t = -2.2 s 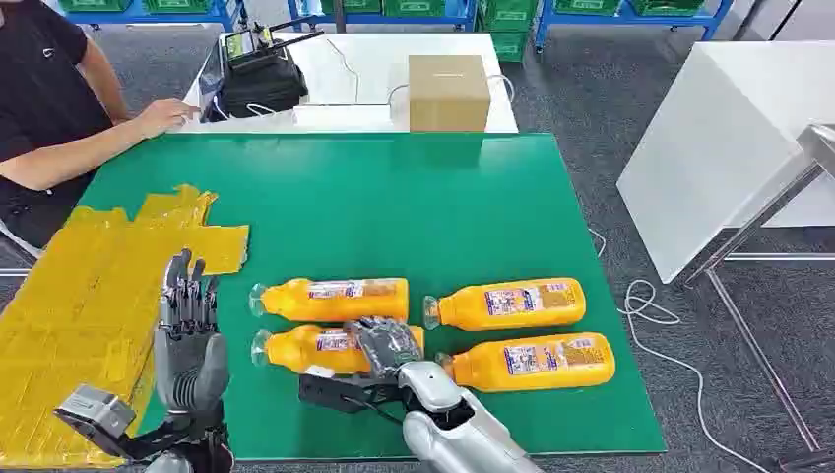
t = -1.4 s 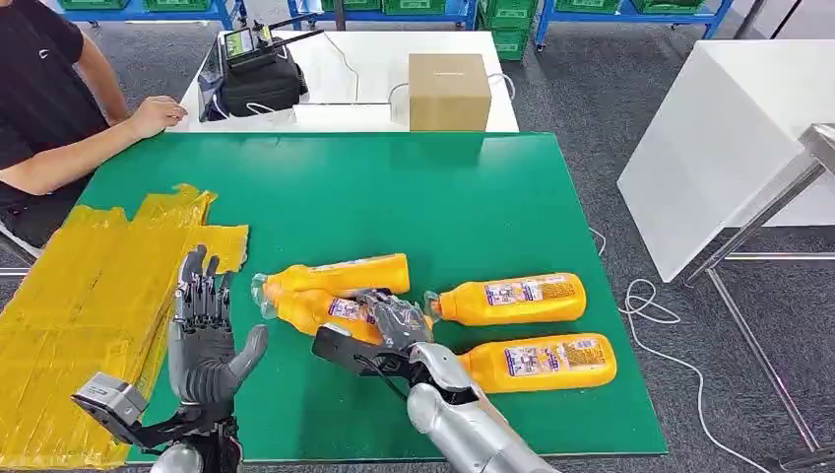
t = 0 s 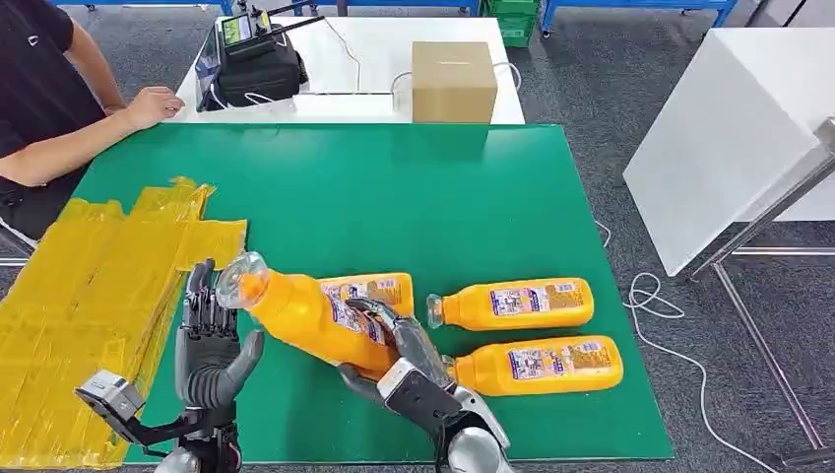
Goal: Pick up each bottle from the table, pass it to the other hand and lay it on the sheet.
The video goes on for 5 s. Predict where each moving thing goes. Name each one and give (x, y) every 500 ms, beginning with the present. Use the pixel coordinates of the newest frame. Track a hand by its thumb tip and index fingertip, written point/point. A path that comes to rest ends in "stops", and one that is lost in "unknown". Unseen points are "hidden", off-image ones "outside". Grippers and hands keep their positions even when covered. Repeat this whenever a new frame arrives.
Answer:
orange detergent bottle: (318, 321) (323, 318) (326, 293) (266, 314) (192, 348) (189, 349) (187, 350) (185, 340) (175, 331) (130, 328) (94, 345)
left robot hand: (257, 333)/(231, 282) (261, 339)/(247, 283) (268, 348)/(267, 291) (258, 358)/(262, 293) (244, 367)/(250, 294) (241, 368)/(247, 302) (239, 368)/(244, 311) (236, 353)/(221, 308) (225, 341)/(196, 307) (180, 342)/(157, 311) (133, 359)/(94, 311)
right robot hand: (343, 368)/(348, 302) (346, 364)/(350, 298) (349, 342)/(354, 277) (308, 360)/(300, 291) (256, 389)/(232, 315) (253, 390)/(227, 317) (250, 391)/(222, 319) (272, 382)/(271, 288) (299, 369)/(315, 262) (355, 341)/(338, 253) (364, 328)/(343, 247)

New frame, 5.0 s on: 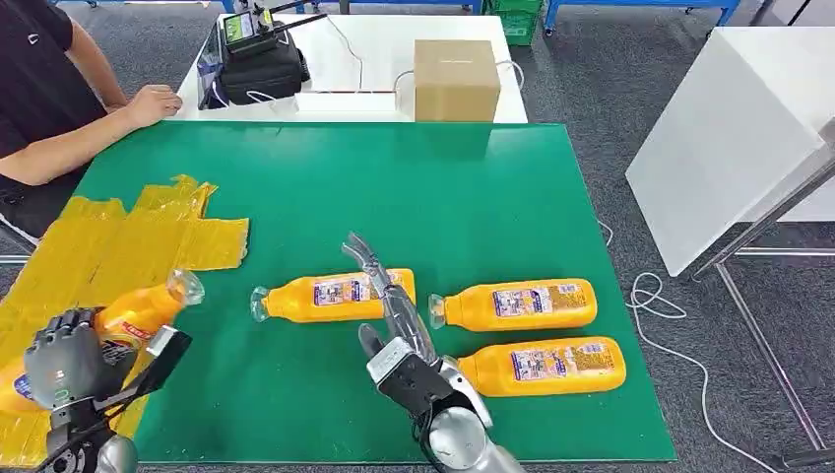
orange detergent bottle: (94, 345) (130, 332) (151, 324) (150, 313) (152, 233) (196, 101) (217, 96) stops
orange detergent bottle: (338, 295) (341, 294) (343, 294) (343, 294) (344, 294) (348, 296) (353, 286) (358, 279) (317, 260) (266, 252) (219, 305)
left robot hand: (133, 359)/(94, 311) (171, 357)/(144, 295) (198, 332)/(172, 267) (196, 284)/(157, 232) (147, 282)/(110, 233) (137, 285)/(108, 218) (111, 292)/(118, 229) (89, 305)/(106, 246) (107, 329)/(130, 270) (130, 354)/(157, 294) (135, 373)/(154, 307)
right robot hand: (364, 328)/(343, 247) (353, 313)/(346, 236) (347, 291)/(351, 222) (352, 270)/(358, 214) (363, 296)/(362, 246) (382, 319)/(381, 275) (388, 318)/(396, 277) (390, 314)/(400, 276) (358, 303)/(367, 259) (320, 302)/(324, 250) (287, 350)/(283, 292)
human hand on the left: (164, 89)/(183, 99) (161, 86)/(179, 96) (146, 149)/(148, 165) (116, 271)/(95, 302) (118, 214)/(124, 253) (198, 128)/(224, 145) (124, 102)/(125, 116) outside outside outside outside

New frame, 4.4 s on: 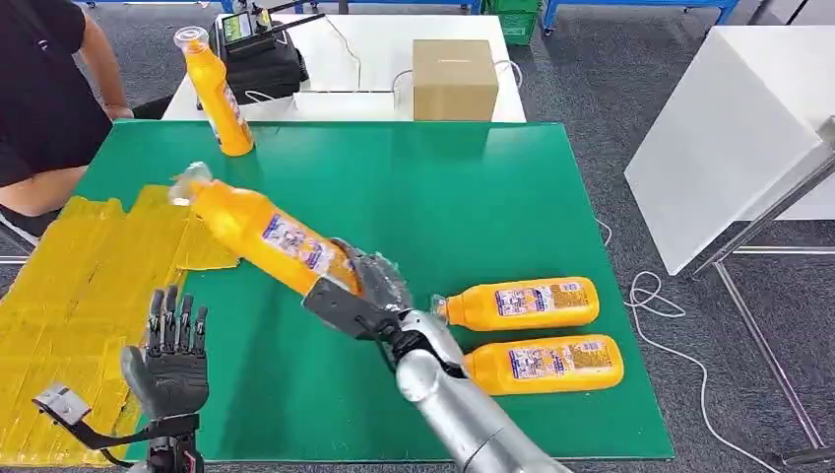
orange detergent bottle: (275, 242) (228, 295) (181, 348) (159, 370) (223, 286) (318, 220) (289, 242) (260, 265) (211, 306) (186, 334) (181, 346)
left robot hand: (129, 350)/(158, 291) (134, 369)/(155, 305) (140, 388)/(152, 318) (153, 396)/(161, 327) (200, 365)/(218, 321) (197, 365)/(217, 327) (200, 361)/(219, 323) (203, 357)/(221, 318) (197, 364)/(217, 328) (188, 376)/(210, 338) (186, 384)/(208, 345)
right robot hand: (326, 293)/(333, 242) (294, 340)/(292, 284) (261, 388)/(251, 326) (246, 409)/(232, 342) (287, 338)/(292, 270) (355, 290)/(368, 221) (334, 303)/(344, 240) (312, 315)/(319, 260) (272, 350)/(278, 296) (250, 377)/(255, 324) (244, 388)/(249, 333)
human hand on the left: outside outside outside outside outside outside outside (110, 128)/(115, 136) (109, 108)/(115, 118) (102, 95)/(110, 107) (101, 97)/(110, 109)

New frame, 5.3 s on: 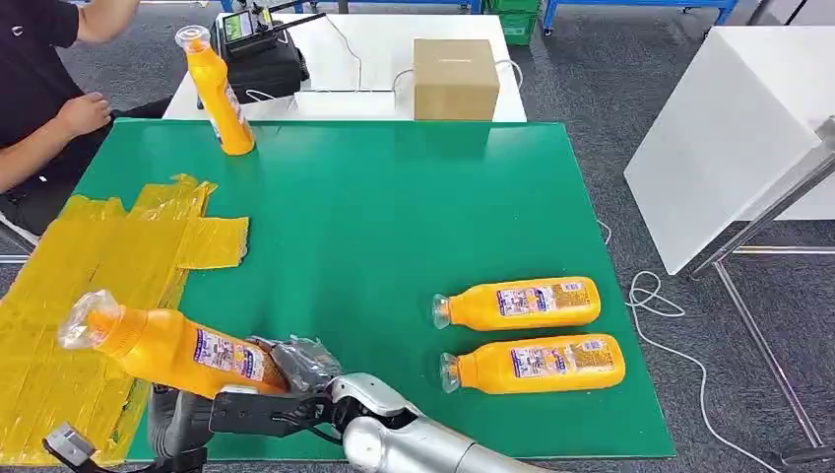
orange detergent bottle: (181, 353) (197, 327) (262, 280) (295, 255) (223, 306) (157, 374) (151, 382) (147, 387) (170, 368) (158, 357) (126, 349)
left robot hand: (185, 391)/(206, 353) (213, 370)/(222, 328) (226, 363)/(232, 316) (241, 355)/(240, 303) (244, 358)/(231, 304) (223, 389)/(217, 316) (221, 393)/(221, 329) (221, 396)/(224, 336) (241, 379)/(226, 331) (221, 371)/(198, 321) (159, 371)/(133, 314)
right robot hand: (243, 395)/(248, 340) (254, 372)/(260, 312) (312, 327)/(318, 272) (342, 301)/(352, 250) (279, 349)/(286, 294) (240, 412)/(231, 338) (238, 416)/(226, 342) (236, 418)/(223, 344) (253, 419)/(243, 334) (295, 385)/(304, 309) (394, 337)/(398, 265)
human hand on the left: (100, 94)/(111, 106) (102, 95)/(111, 107) (103, 96)/(112, 108) (104, 97)/(113, 108) (106, 98)/(115, 110) (106, 102)/(115, 112) (105, 121)/(112, 130) outside outside (90, 105)/(99, 116) (64, 101)/(86, 112)
human hand on the right: outside (120, 1)/(133, 0) (120, 2)/(135, 1) (120, 3)/(136, 3) (112, 3)/(132, 4) (95, 8)/(125, 7) (100, 72)/(127, 75) (104, 115)/(126, 120) stops

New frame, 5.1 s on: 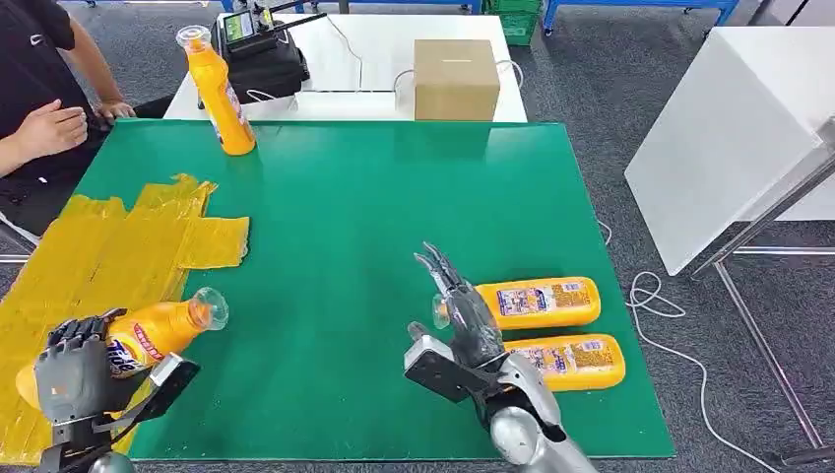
orange detergent bottle: (120, 348) (123, 350) (155, 319) (160, 325) (167, 342) (159, 321) (89, 146) (152, 110) (179, 95) stops
orange detergent bottle: (538, 366) (538, 366) (538, 366) (538, 366) (540, 367) (540, 367) (540, 367) (540, 367) (538, 358) (531, 343) (484, 339)
left robot hand: (146, 371)/(120, 312) (149, 374)/(125, 316) (155, 354)/(132, 302) (141, 364)/(119, 300) (99, 384)/(78, 298) (68, 402)/(68, 290) (80, 388)/(91, 274) (86, 384)/(97, 273) (93, 379)/(105, 269) (107, 367)/(119, 261) (135, 366)/(154, 266)
right robot hand: (414, 328)/(416, 256) (436, 332)/(437, 255) (436, 333)/(437, 257) (446, 353)/(457, 272) (471, 404)/(506, 307) (551, 409)/(586, 319) (594, 388)/(624, 311) (568, 388)/(589, 319) (554, 383)/(561, 325) (543, 369)/(547, 320) (509, 369)/(510, 314)
human hand on the left: (59, 101)/(84, 111) (50, 152)/(70, 162) (23, 184)/(36, 203) (56, 221)/(75, 239) (54, 212)/(73, 227) (121, 290)/(132, 333) (65, 153)/(120, 183) (138, 124)/(173, 151) (126, 104)/(146, 123) outside outside

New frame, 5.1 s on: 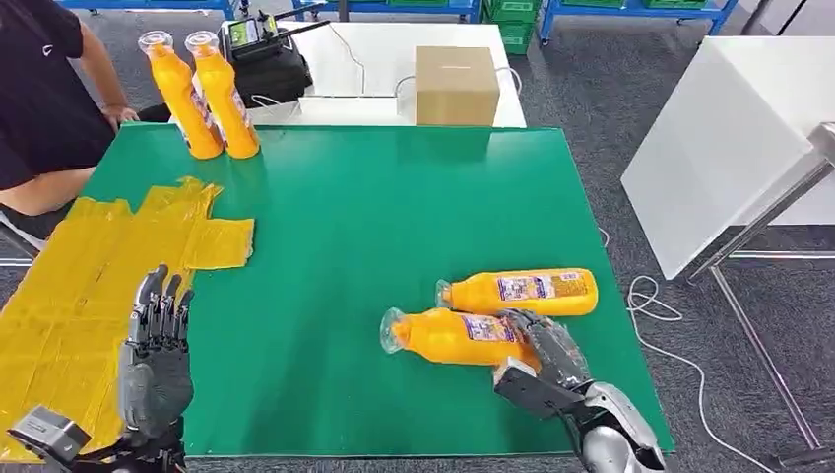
orange detergent bottle: (472, 338) (425, 263) (329, 223) (272, 257) (168, 328) (141, 354) (145, 352) (170, 323) (174, 312) (176, 325) (181, 316)
left robot hand: (141, 367)/(162, 268) (210, 354)/(210, 281) (261, 336)/(248, 263) (253, 338)/(243, 268) (227, 346)/(219, 277) (213, 361)/(202, 290) (215, 357)/(213, 304) (226, 331)/(186, 287) (194, 339)/(171, 284) (195, 350)/(173, 289) (192, 350)/(155, 270)
right robot hand: (501, 370)/(501, 314) (457, 301)/(458, 240) (369, 265)/(372, 208) (321, 296)/(318, 235) (236, 355)/(224, 291) (219, 376)/(202, 307) (232, 385)/(205, 312) (250, 389)/(224, 304) (263, 359)/(262, 301) (288, 353)/(282, 272) (290, 354)/(284, 273)

